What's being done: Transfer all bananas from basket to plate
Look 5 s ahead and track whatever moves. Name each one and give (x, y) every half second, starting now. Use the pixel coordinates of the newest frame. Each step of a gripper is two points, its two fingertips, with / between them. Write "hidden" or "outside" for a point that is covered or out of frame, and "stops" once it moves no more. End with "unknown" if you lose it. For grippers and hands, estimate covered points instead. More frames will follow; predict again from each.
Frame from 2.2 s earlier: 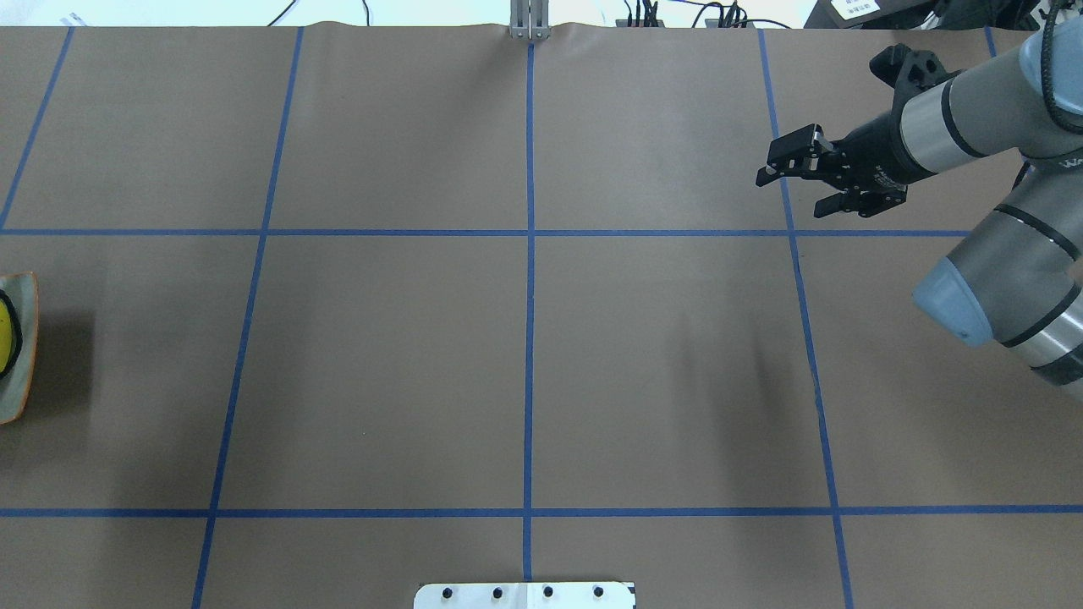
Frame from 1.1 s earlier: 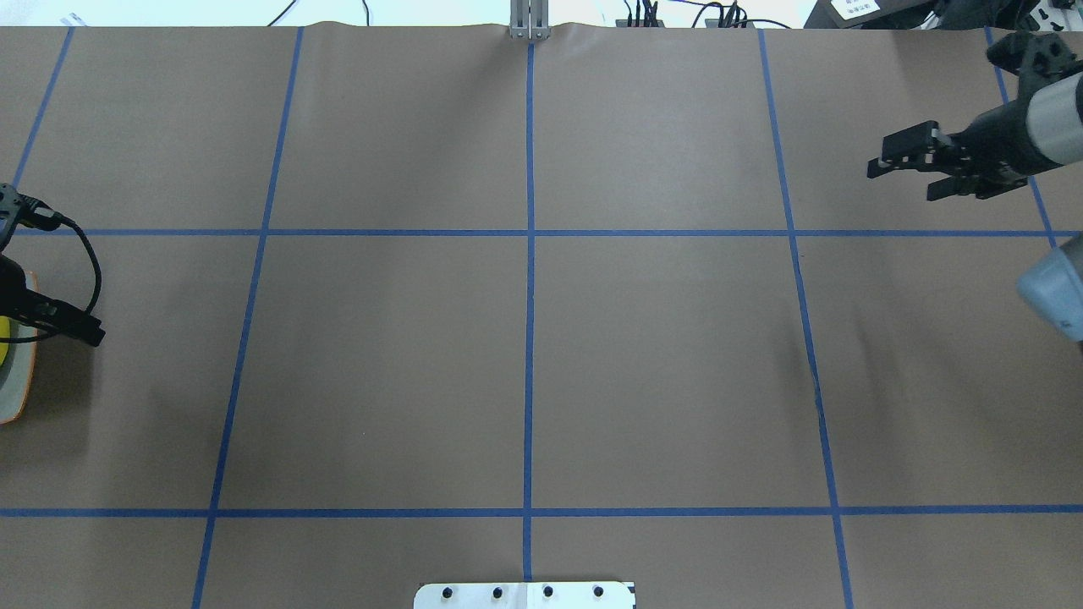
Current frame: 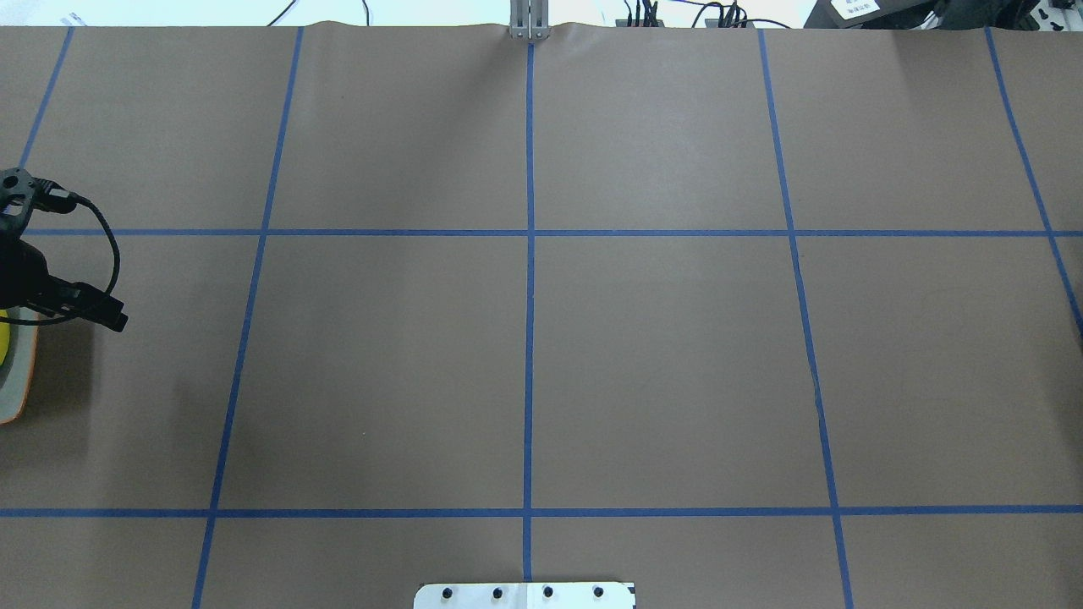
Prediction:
yellow banana: hidden hidden hidden hidden hidden hidden hidden hidden (1076, 139) (934, 139) (787, 151)
robot's left gripper: (57, 310)/(120, 324) (61, 308)/(125, 320) (62, 306)/(125, 319) (61, 306)/(125, 319) (61, 306)/(125, 319) (64, 305)/(127, 318) (69, 301)/(132, 315) (80, 293)/(143, 306) (138, 255)/(200, 265) (239, 214)/(302, 210) (394, 212)/(451, 192)
robot's right gripper: outside outside outside outside outside outside outside outside outside (930, 162)/(949, 165) (748, 177)/(769, 183)

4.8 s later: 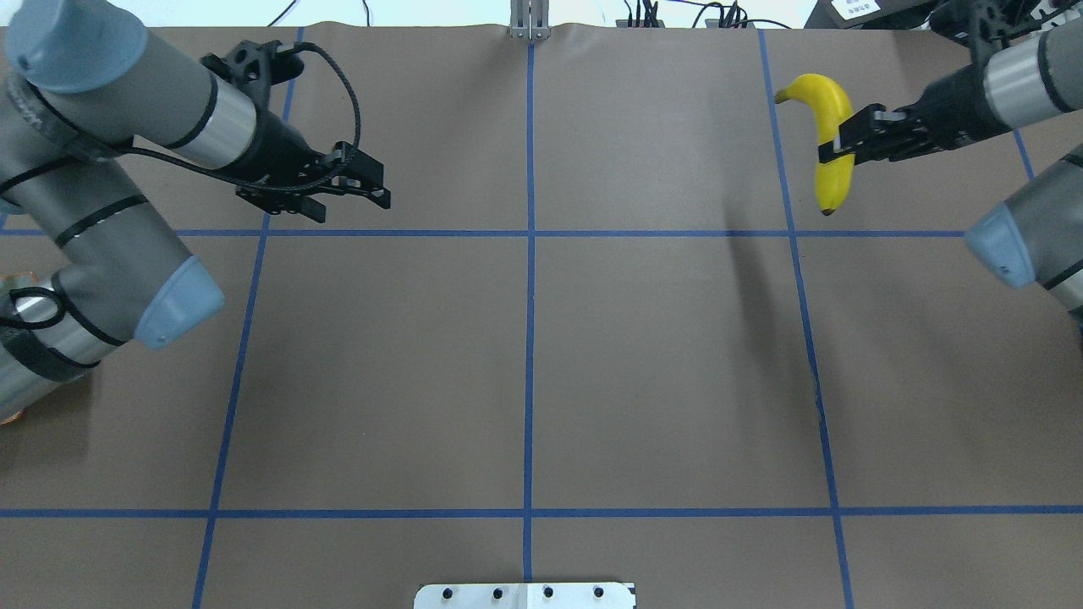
yellow banana: (829, 137) (735, 168) (655, 207) (616, 229) (607, 227) (604, 225) (605, 228) (574, 235) (467, 244) (296, 249) hidden
robot's left gripper: (329, 213)/(389, 200) (460, 201)/(521, 176) (532, 190)/(598, 161) (550, 181)/(616, 149) (567, 186)/(632, 152) (575, 194)/(636, 162) (598, 192)/(628, 175) (595, 194)/(624, 177) (446, 210)/(472, 197) (282, 217)/(309, 211) (104, 222)/(139, 228)
robot's right gripper: (816, 159)/(836, 164) (687, 198)/(708, 205) (628, 232)/(650, 240) (604, 252)/(627, 258) (592, 247)/(615, 254) (590, 240)/(613, 246) (590, 239)/(614, 245) (622, 247)/(671, 258) (718, 235)/(764, 249) (747, 221)/(792, 237) (752, 216)/(798, 232)

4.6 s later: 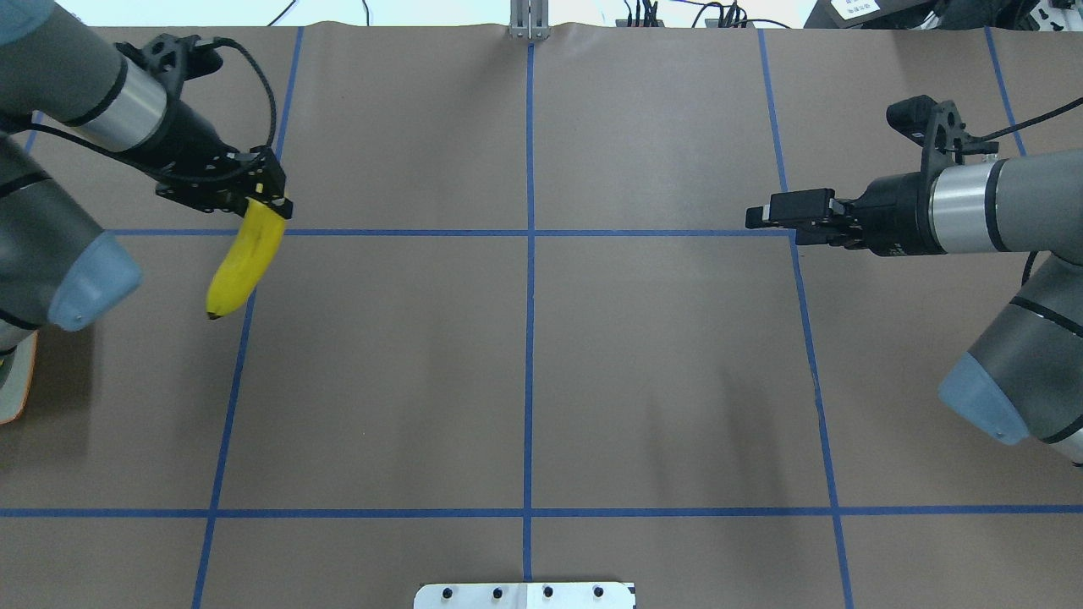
yellow banana: (247, 250) hidden hidden hidden hidden hidden hidden hidden hidden (3, 345) (3, 345)
robot's left gripper: (234, 218)/(263, 214) (52, 236)/(89, 245) outside outside outside outside outside outside outside outside outside/(9, 326)

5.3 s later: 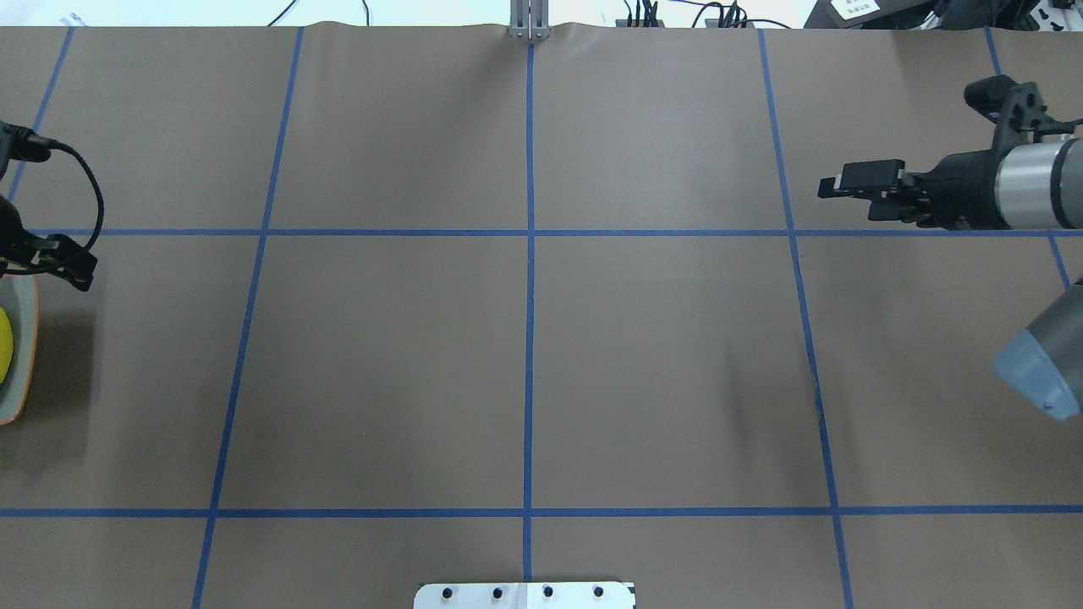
robot's left gripper: (5, 271)/(84, 283) (80, 247)/(157, 252) (89, 251)/(166, 256) (89, 252)/(165, 256) (86, 254)/(162, 258) (83, 255)/(160, 259) (79, 257)/(156, 261) (76, 259)/(153, 263) (73, 260)/(151, 265) (75, 260)/(152, 265) (82, 257)/(159, 261)
robot's right gripper: (823, 191)/(869, 212) (1017, 207)/(1071, 221) outside outside outside outside outside outside outside outside outside

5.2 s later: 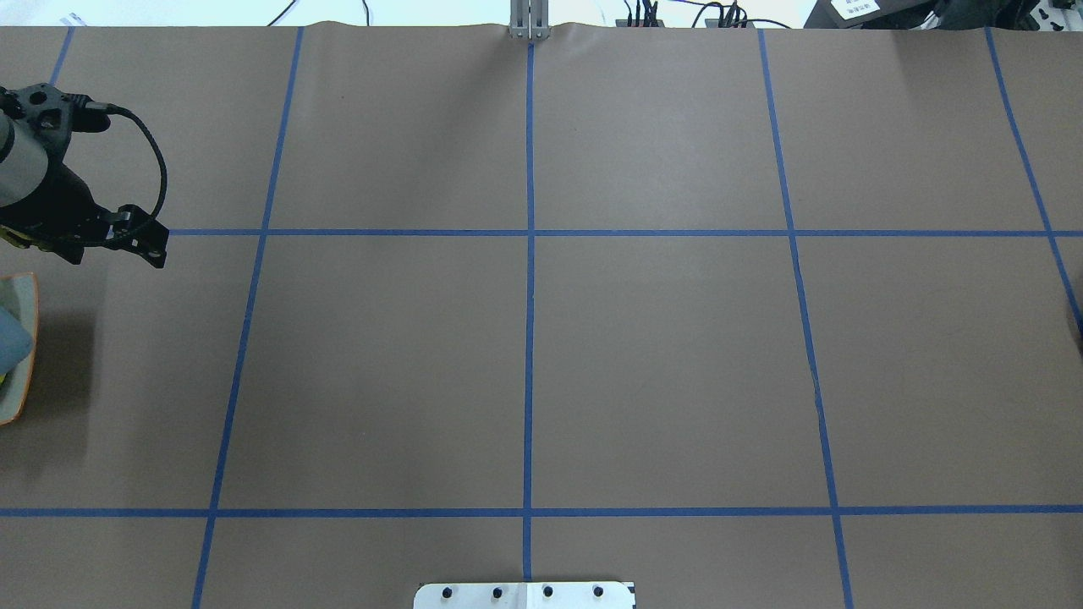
yellow banana: hidden hidden hidden (760, 151) (693, 176) (626, 202) (573, 221) (561, 221) (556, 227) (549, 233) (533, 230)
robot's left gripper: (93, 251)/(169, 255) (163, 222)/(235, 226) (256, 213)/(319, 212) (328, 194)/(388, 185) (391, 201)/(448, 194) (464, 220)/(522, 220) (496, 233)/(555, 236) (511, 245)/(570, 249) (521, 241)/(581, 245) (528, 243)/(583, 247) (548, 251)/(574, 253)
robot's right gripper: outside outside (910, 140)/(930, 148) (757, 146)/(779, 156) (667, 174)/(691, 185) (591, 209)/(617, 220) (566, 215)/(593, 226) (555, 213)/(583, 223) (551, 219)/(579, 229) stops

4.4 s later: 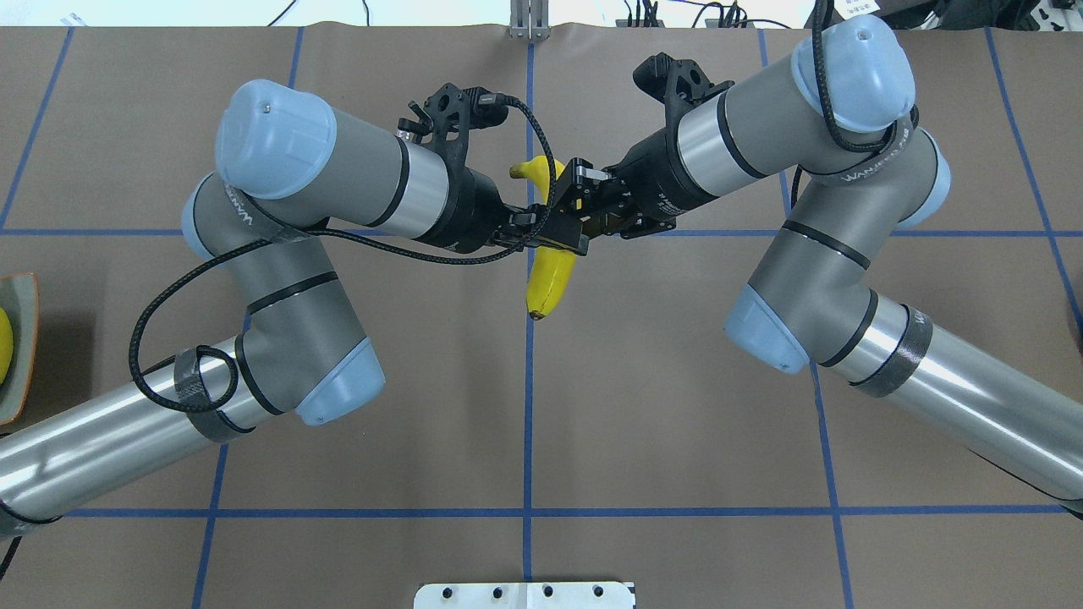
yellow banana: (553, 233) (537, 231) (521, 228) (469, 227) (318, 227) (172, 270) (73, 312) (22, 331) (12, 344) (5, 351) (3, 352)
robot's left gripper: (525, 241)/(582, 245) (540, 249)/(580, 252) (546, 253)/(572, 254) (463, 235)/(490, 234) (311, 242)/(342, 245) (164, 267)/(199, 277) (42, 308)/(79, 319) outside/(33, 341) outside outside outside
robot's right gripper: (548, 225)/(576, 235) (547, 225)/(575, 236) (546, 221)/(588, 236) (603, 212)/(658, 234) (668, 218)/(718, 239) (682, 219)/(731, 239) stops

